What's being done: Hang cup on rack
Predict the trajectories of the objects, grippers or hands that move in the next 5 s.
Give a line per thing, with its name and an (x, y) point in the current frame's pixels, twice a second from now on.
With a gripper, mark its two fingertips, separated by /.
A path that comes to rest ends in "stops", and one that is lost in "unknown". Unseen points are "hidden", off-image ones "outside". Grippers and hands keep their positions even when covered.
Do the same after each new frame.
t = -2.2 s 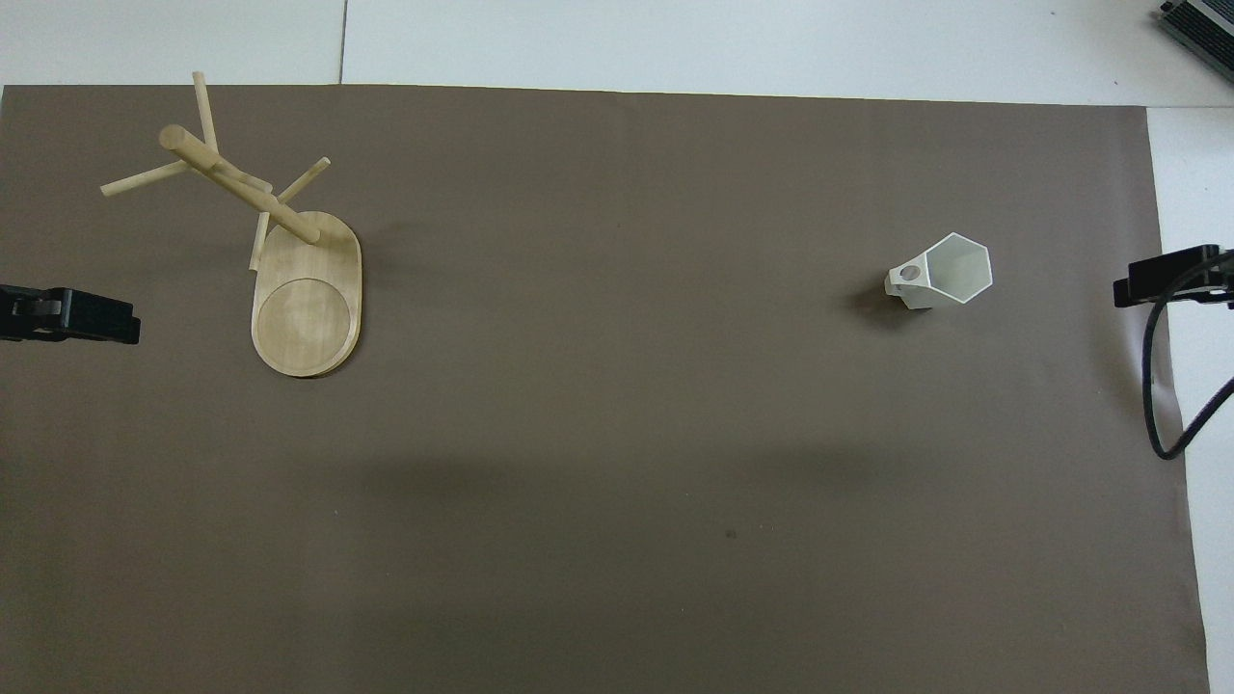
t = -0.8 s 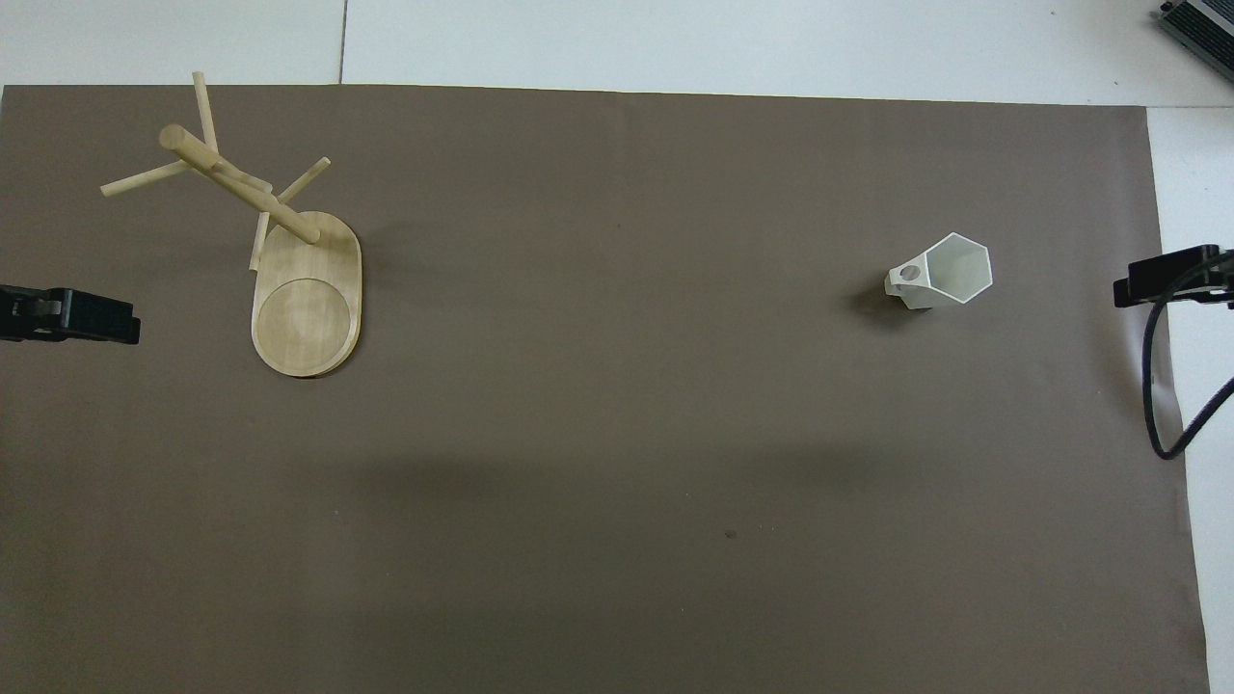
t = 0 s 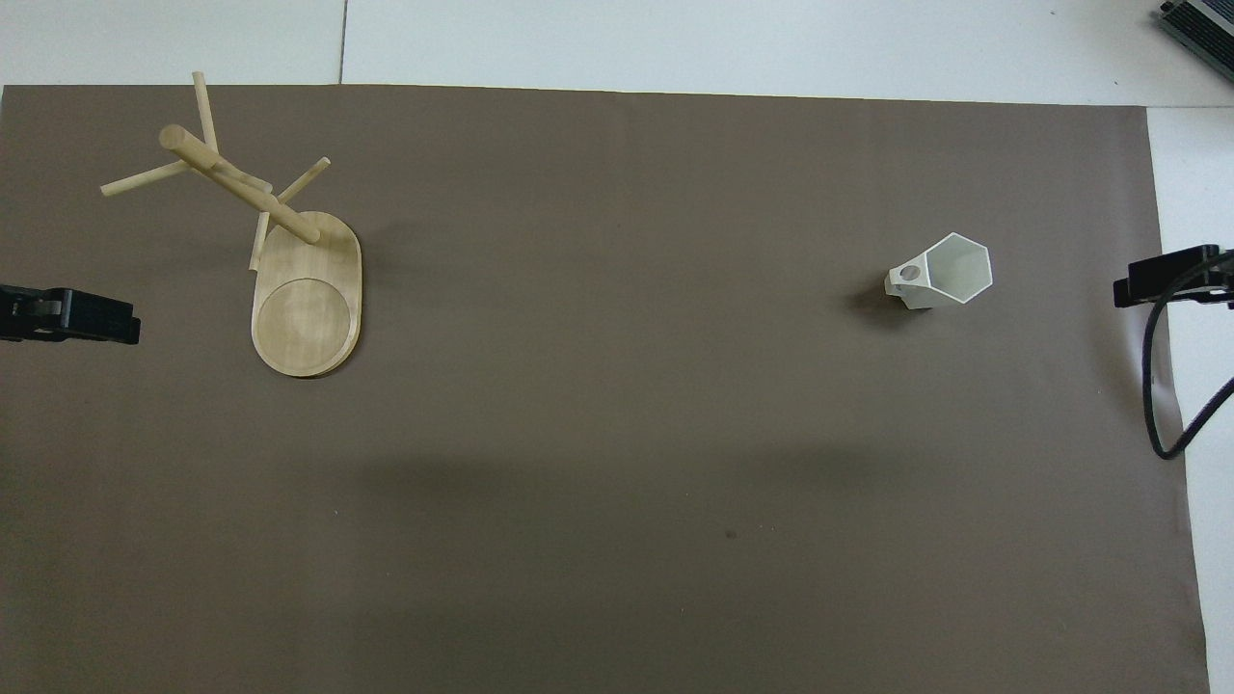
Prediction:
robot's right gripper: (1231, 296)/(1121, 295) (1231, 296)/(1121, 295) (1208, 260)/(1102, 259) (1162, 263)/(1066, 262) (1097, 258)/(1014, 259) (1061, 249)/(984, 252) (1038, 274)/(965, 276) (1036, 277)/(964, 279) (1031, 280)/(960, 282) (1029, 281)/(959, 283) (1009, 281)/(971, 282)

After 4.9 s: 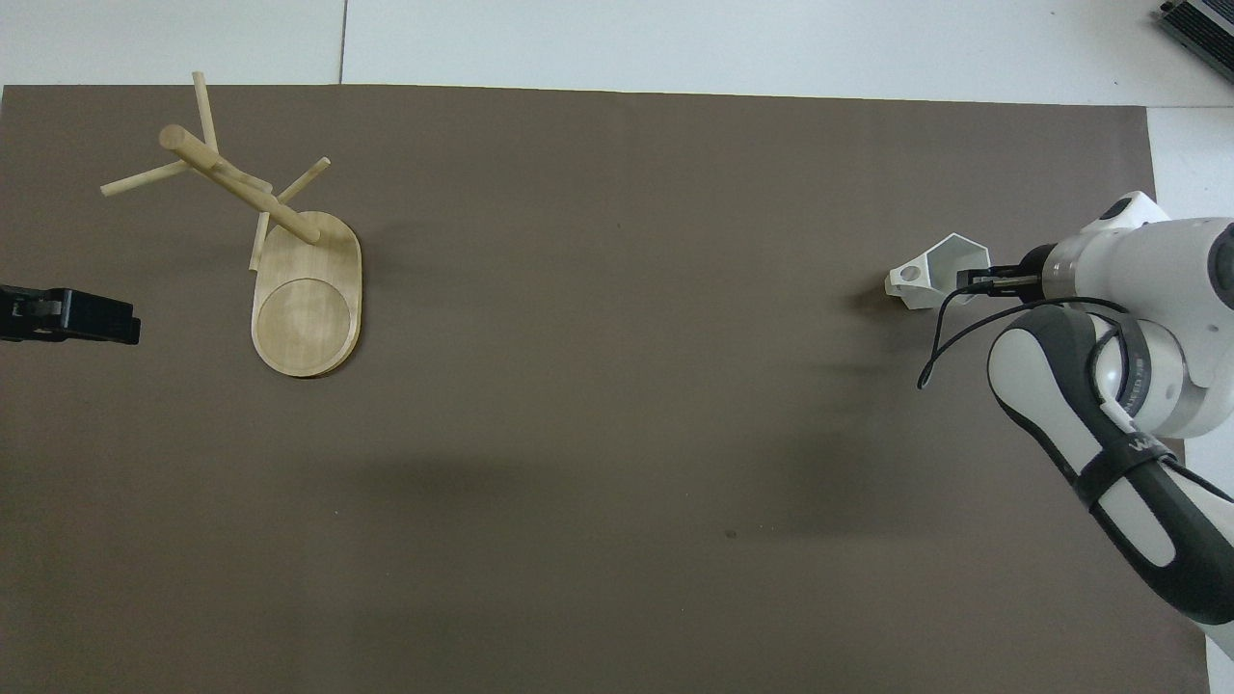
white faceted cup: (941, 272) (949, 278) (949, 278) (956, 274) (978, 267) (1018, 265) (1038, 259) (1022, 247) (968, 247) (869, 251) (792, 260)
robot's left gripper: (126, 330)/(17, 328) (126, 330)/(17, 328) (132, 331)/(22, 328) (144, 332)/(35, 328) (166, 343)/(57, 346) (231, 341)/(140, 389) (287, 357)/(209, 426) (296, 363)/(218, 434) (362, 373)/(313, 471) (406, 329)/(394, 440) (448, 284)/(457, 389)
robot's right gripper: (1013, 281)/(968, 282) (993, 281)/(986, 281) (992, 281)/(986, 281) (997, 280)/(990, 280) (1024, 271)/(1016, 271) (1067, 270)/(1058, 270) (1123, 268)/(1113, 267) (1074, 256)/(1065, 255) (1015, 261)/(1007, 260) (904, 272)/(896, 269) (836, 284)/(828, 281)

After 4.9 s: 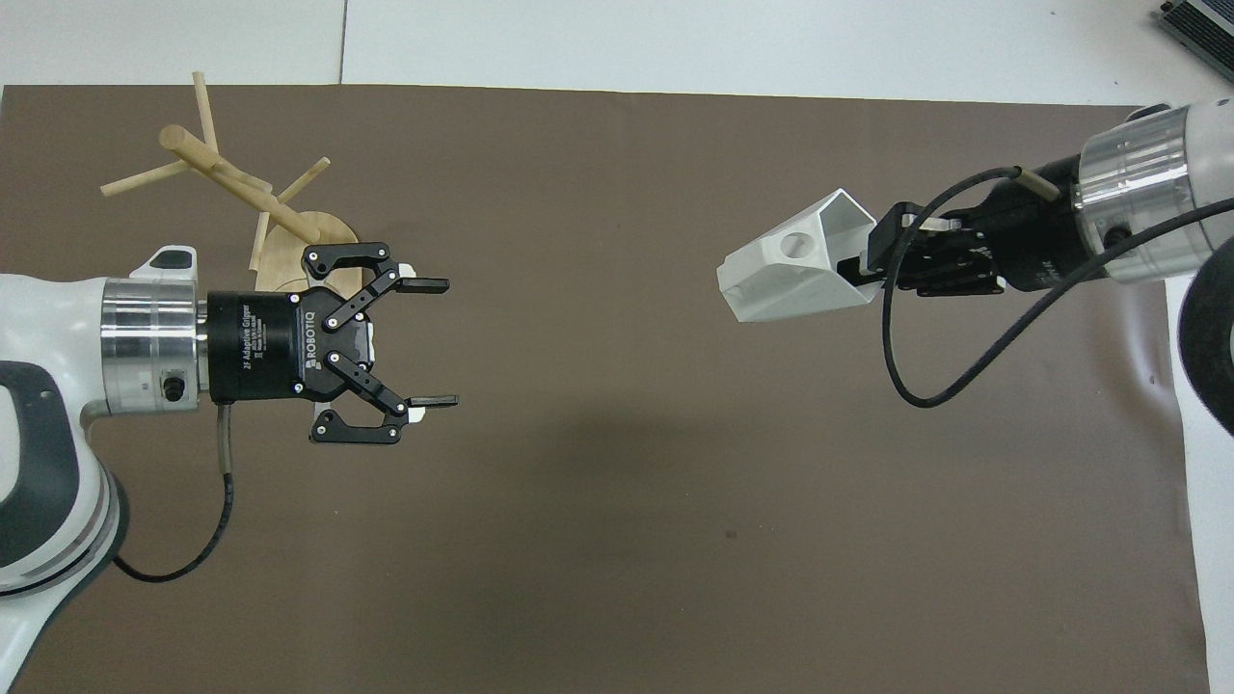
white faceted cup: (802, 258) (712, 260) (631, 254) (593, 257) (592, 258) (592, 258) (592, 258) (594, 258) (594, 258) (585, 268) (484, 238)
robot's left gripper: (441, 289)/(448, 395) (527, 276)/(542, 378) (531, 255)/(553, 360) (523, 243)/(548, 347) (511, 215)/(542, 316) (535, 219)/(565, 318) (551, 228)/(579, 323) (562, 239)/(583, 316) (562, 240)/(583, 316) (552, 254)/(573, 326) (454, 237)/(483, 301)
robot's right gripper: (844, 282)/(837, 279) (758, 291)/(750, 288) (673, 287)/(665, 283) (647, 293)/(639, 288) (646, 294)/(638, 290) (647, 293)/(639, 289) (647, 294)/(639, 289) (648, 291)/(640, 287) (663, 299)/(627, 278) (692, 309)/(614, 262) (693, 308)/(616, 261)

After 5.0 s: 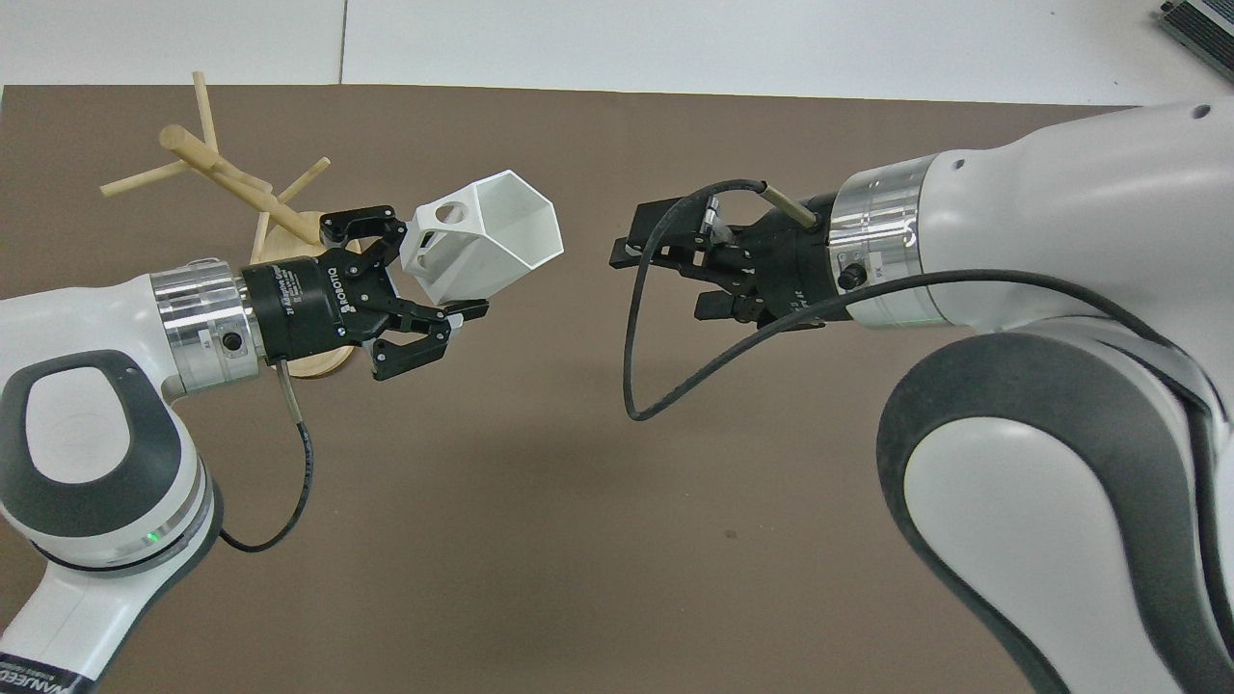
white faceted cup: (482, 237) (412, 214) (391, 216) (375, 216) (343, 214) (328, 215) (304, 208) (296, 200) (285, 195) (277, 191) (272, 187)
robot's left gripper: (452, 237)/(481, 300) (384, 229)/(426, 272) (362, 234)/(408, 270) (349, 239)/(398, 268) (319, 240)/(369, 265) (303, 241)/(354, 262) (284, 238)/(335, 254) (281, 233)/(332, 244) (276, 231)/(325, 236) (263, 229)/(312, 228) (246, 225)/(312, 223)
robot's right gripper: (693, 307)/(616, 261) (732, 281)/(651, 258) (803, 253)/(720, 266) (891, 228)/(818, 274) (969, 215)/(908, 280) (1044, 209)/(978, 270) (1126, 192)/(1049, 255) (1156, 200)/(1068, 245) (1192, 230)/(1096, 243) (1201, 244)/(1105, 237) (1197, 263)/(1101, 249)

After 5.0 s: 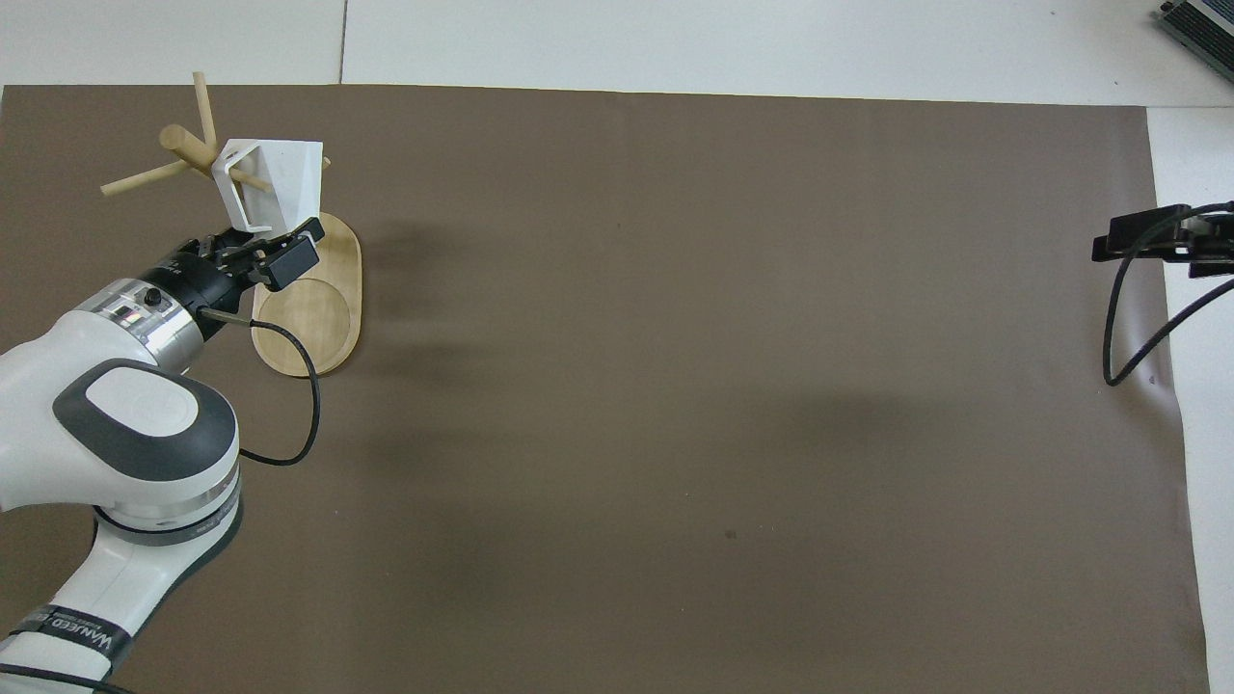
robot's left gripper: (246, 225)/(312, 223) (221, 213)/(289, 210) (207, 232)/(278, 230) (217, 241)/(291, 252) (215, 246)/(283, 287) (183, 293)/(235, 360) (123, 289)/(158, 378) (122, 292)/(107, 385) (96, 305)/(53, 386) (80, 289)/(29, 368) (103, 269)/(18, 319)
robot's right gripper: (1197, 264)/(1101, 250) (1195, 287)/(1099, 273) (1192, 314)/(1096, 300) (1187, 344)/(1088, 332) (1172, 361)/(1072, 359) (1195, 353)/(1093, 348) (1218, 328)/(1111, 325) outside/(1134, 300) outside/(1134, 296) (1220, 303)/(1114, 292) (1232, 304)/(1128, 292)

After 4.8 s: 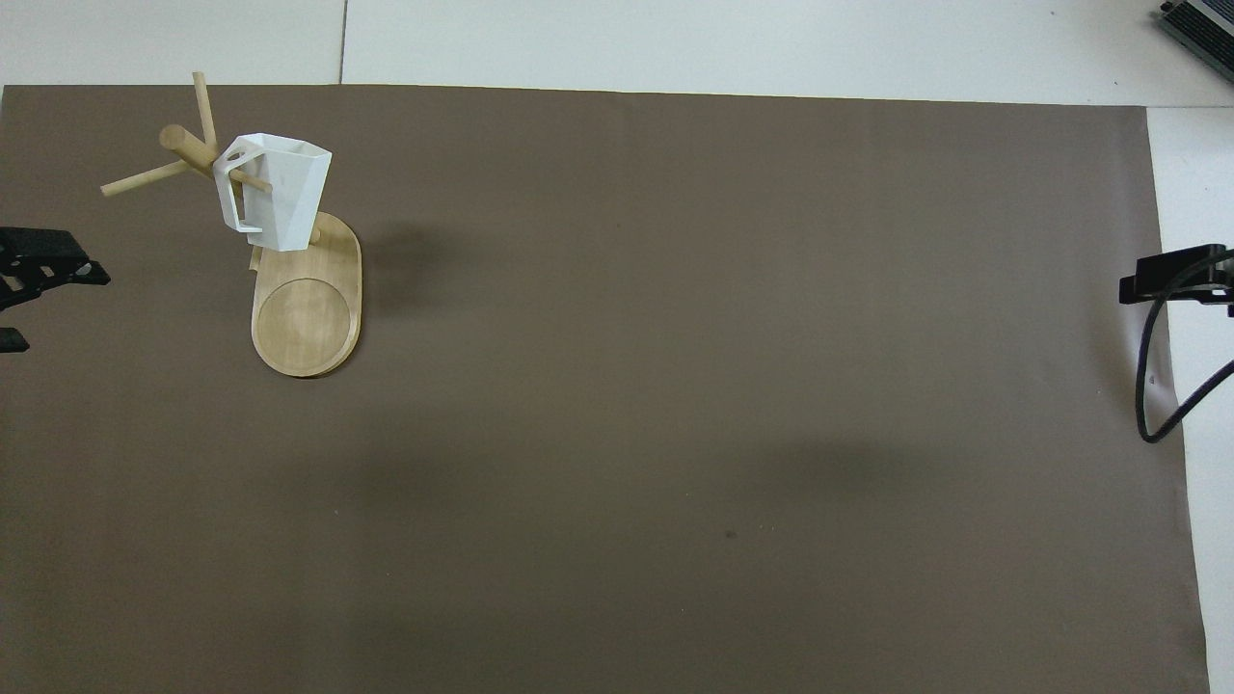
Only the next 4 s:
robot's left gripper: (92, 274)/(16, 338) (124, 283)/(28, 310) (112, 307)/(5, 306) (151, 324)/(39, 313) (170, 343)/(62, 332) (139, 341)/(28, 336) (146, 340)/(36, 336) (158, 347)/(49, 344) (164, 350)/(56, 345)

